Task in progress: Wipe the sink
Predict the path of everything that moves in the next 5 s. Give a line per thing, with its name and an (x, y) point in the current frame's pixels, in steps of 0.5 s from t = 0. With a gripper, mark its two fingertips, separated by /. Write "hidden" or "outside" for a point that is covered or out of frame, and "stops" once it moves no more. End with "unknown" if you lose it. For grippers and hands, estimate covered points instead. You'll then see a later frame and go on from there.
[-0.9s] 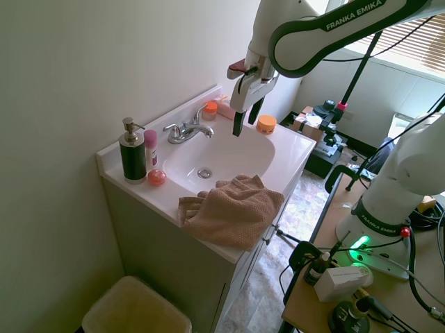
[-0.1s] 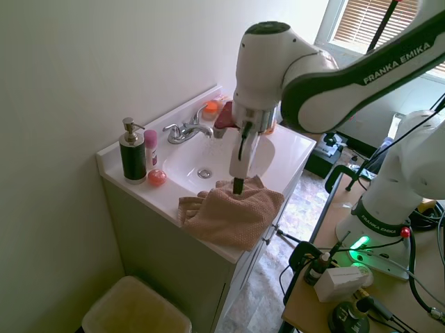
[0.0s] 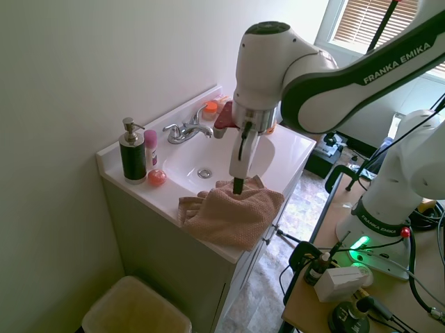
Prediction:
pinkish brown towel: (232, 212) (232, 212) (232, 211) (232, 209) (232, 206) (232, 200) (229, 189) (239, 175) (244, 162) (241, 153) (236, 151)
gripper: (248, 171)/(240, 194) (247, 191)/(240, 215) (242, 199)/(233, 223) (241, 200)/(233, 223) (239, 203)/(234, 217) (234, 199)/(231, 205) (228, 185)/(223, 189) (241, 178)/(237, 182) (245, 161)/(242, 166) (242, 151)/(239, 156) (235, 152)/(232, 157)

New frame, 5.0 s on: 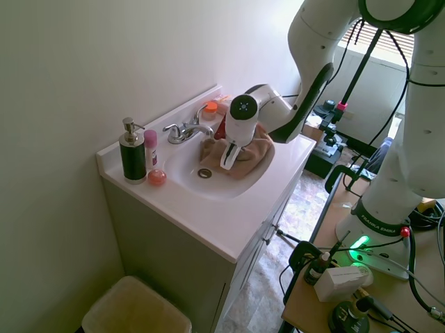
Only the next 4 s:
pinkish brown towel: (236, 151) (225, 159) (214, 169) (208, 177) (209, 180) (219, 193) (230, 207) (233, 211) (232, 212)
gripper: (235, 152)/(232, 157) (224, 157)/(221, 162) (211, 173)/(208, 178) (207, 183)/(202, 187) (209, 186)/(205, 189) (220, 191)/(217, 195) (242, 200)/(240, 206) (243, 204)/(242, 211) (237, 199)/(234, 210)

